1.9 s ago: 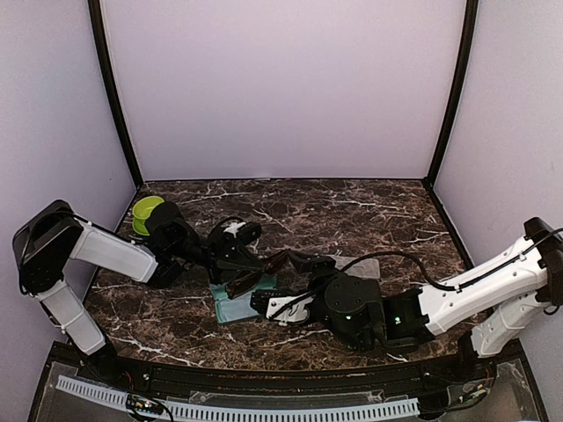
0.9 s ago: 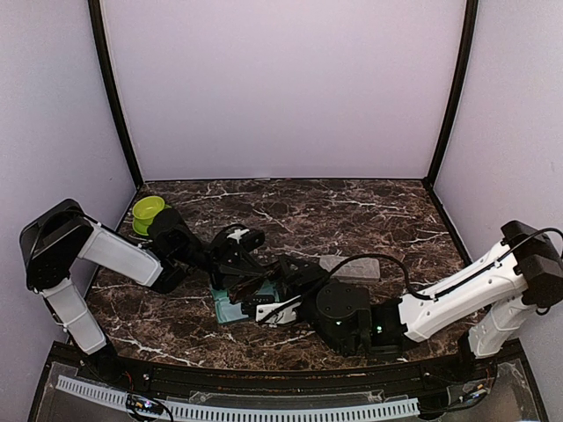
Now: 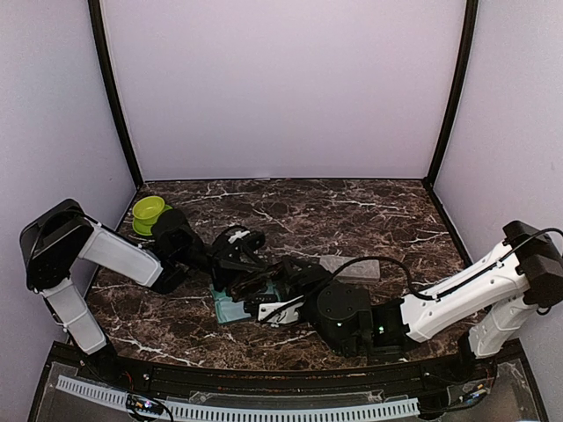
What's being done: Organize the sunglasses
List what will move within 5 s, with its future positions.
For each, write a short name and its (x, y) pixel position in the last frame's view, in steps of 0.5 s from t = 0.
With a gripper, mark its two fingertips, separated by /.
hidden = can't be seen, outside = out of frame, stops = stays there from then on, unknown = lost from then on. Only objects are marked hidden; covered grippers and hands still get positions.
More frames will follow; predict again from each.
brown sunglasses: (257, 280) (266, 284) (252, 294) hidden hidden hidden hidden hidden hidden hidden hidden
robot's left gripper: (266, 290)/(264, 269) (260, 261)/(264, 244) (232, 220)/(245, 213) (198, 197)/(217, 195) (192, 195)/(212, 194) (193, 198)/(212, 197) (195, 201)/(214, 201) (198, 202)/(216, 202) stops
robot's right gripper: (280, 277)/(283, 259) (287, 284)/(293, 264) (275, 294)/(277, 272) (258, 308)/(256, 288) (263, 310)/(260, 291) (269, 307)/(265, 289) stops

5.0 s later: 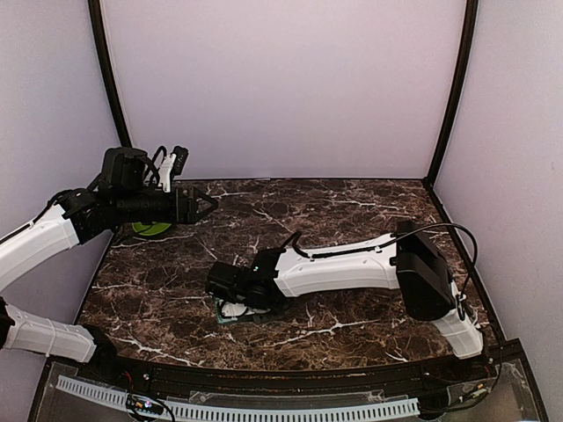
robot's left gripper: (198, 204)/(217, 204) (199, 206)/(218, 207) (196, 209)/(220, 209) (204, 224)/(225, 226) (216, 260)/(232, 262) (220, 271)/(234, 270) (225, 275)/(238, 274) (226, 279)/(234, 279) (228, 284)/(237, 285) (230, 289)/(240, 292) (232, 299)/(242, 303)
robot's right gripper: (269, 309)/(264, 289) (269, 310)/(265, 290) (269, 309)/(265, 287) (274, 298)/(276, 273) (283, 282)/(293, 261) (270, 267)/(284, 257) (263, 275)/(273, 270) (263, 274)/(270, 270) (263, 277)/(270, 273) (264, 281)/(270, 276) (267, 292)/(274, 287)

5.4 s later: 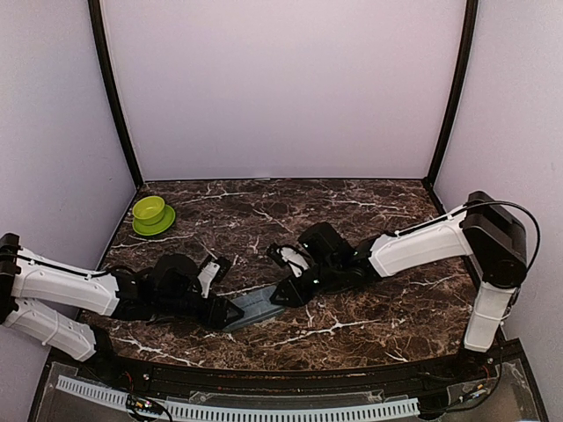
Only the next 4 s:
blue-grey glasses case with teal lining: (252, 308) (249, 307) (247, 306) (253, 298) (257, 288) (261, 278) stops
robot's left gripper: (228, 307)/(243, 314) (205, 309)/(227, 320) (209, 320)/(230, 330) (219, 305)/(236, 315) (227, 284)/(247, 297) (210, 256)/(240, 274) (159, 217)/(195, 220) (124, 210)/(159, 208) (134, 217)/(169, 218)
robot's right gripper: (272, 301)/(280, 296) (282, 307)/(296, 298) (273, 309)/(287, 298) (275, 304)/(286, 295) (279, 285)/(293, 277) (318, 236)/(349, 226) (371, 203)/(407, 202) (404, 193)/(440, 196) (405, 190)/(442, 191)

